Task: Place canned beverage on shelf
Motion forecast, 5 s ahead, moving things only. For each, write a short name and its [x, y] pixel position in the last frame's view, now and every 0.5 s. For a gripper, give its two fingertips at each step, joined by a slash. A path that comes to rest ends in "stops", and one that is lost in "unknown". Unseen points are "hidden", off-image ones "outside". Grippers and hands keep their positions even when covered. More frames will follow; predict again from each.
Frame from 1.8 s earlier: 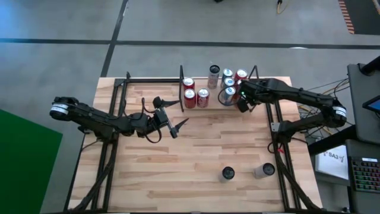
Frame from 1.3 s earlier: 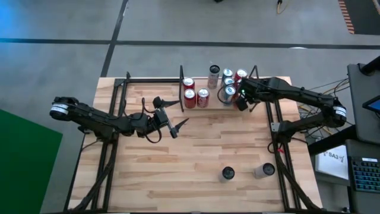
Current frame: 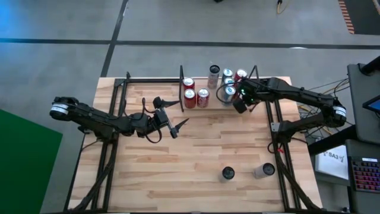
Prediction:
robot's left gripper: [180, 102]/[189, 118] [180, 102]/[189, 118] [180, 102]/[189, 118] [180, 101]/[189, 117] [181, 101]/[189, 117] [178, 98]/[188, 113] [178, 98]/[188, 113] [178, 97]/[188, 113] [178, 97]/[188, 113] [183, 104]/[190, 121] [185, 120]/[189, 139]
robot's right gripper: [245, 99]/[245, 99] [246, 98]/[246, 98] [247, 94]/[247, 94] [235, 79]/[235, 79] [241, 77]/[241, 77] [240, 73]/[240, 73] [238, 75]/[238, 75] [239, 74]/[239, 74] [240, 69]/[240, 69] [235, 73]/[235, 73] [228, 121]/[228, 121]

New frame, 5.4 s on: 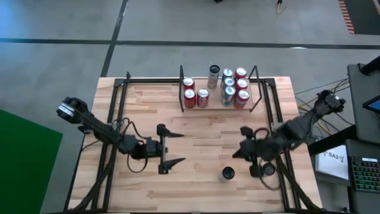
robot's left gripper: [184, 136]/[185, 157] [188, 141]/[190, 163] [188, 140]/[190, 162] [188, 140]/[190, 162] [188, 140]/[190, 162] [183, 131]/[188, 152] [175, 118]/[182, 137] [170, 104]/[179, 121] [169, 102]/[178, 119] [166, 101]/[176, 117] [164, 99]/[175, 115]
robot's right gripper: [233, 156]/[233, 156] [230, 171]/[229, 168] [230, 178]/[229, 162] [230, 182]/[230, 165] [227, 178]/[227, 165] [219, 170]/[220, 159] [210, 122]/[215, 115] [217, 104]/[224, 98] [215, 101]/[222, 95] stops

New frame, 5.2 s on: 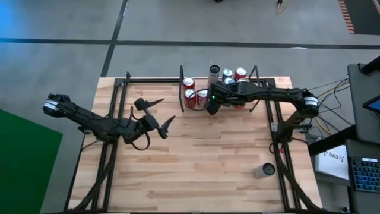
robot's right gripper: [214, 101]/[221, 95] [213, 99]/[220, 94] [213, 98]/[220, 93] [213, 98]/[220, 93] [213, 99]/[220, 94] [213, 99]/[220, 94] [213, 99]/[221, 94] [213, 99]/[222, 93] [213, 97]/[222, 91] [211, 93]/[220, 86] [212, 102]/[221, 94]

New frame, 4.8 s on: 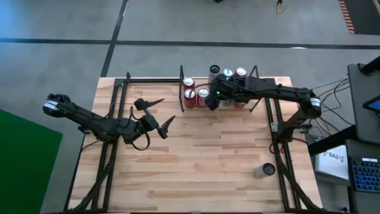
robot's left gripper: [164, 99]/[175, 115] [164, 99]/[175, 115] [164, 99]/[175, 115] [164, 99]/[175, 115] [164, 99]/[175, 115] [164, 99]/[175, 115] [164, 99]/[175, 115] [164, 99]/[175, 115] [163, 86]/[174, 101] [159, 81]/[172, 95] [159, 78]/[171, 92]
robot's right gripper: [211, 94]/[221, 87] [219, 111]/[223, 105] [222, 110]/[222, 110] [220, 105]/[220, 105] [218, 101]/[218, 101] [218, 99]/[218, 99] [217, 98]/[217, 98] [212, 103]/[212, 103] [215, 105]/[215, 105] [220, 108]/[220, 108] [216, 101]/[216, 101]

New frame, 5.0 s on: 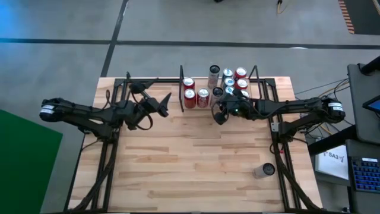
robot's right gripper: [216, 101]/[216, 101] [217, 99]/[217, 99] [217, 98]/[217, 98] [220, 98]/[220, 98] [219, 96]/[219, 96] [218, 95]/[218, 95] [217, 97]/[217, 97] [217, 94]/[217, 94] [218, 92]/[218, 92] stops

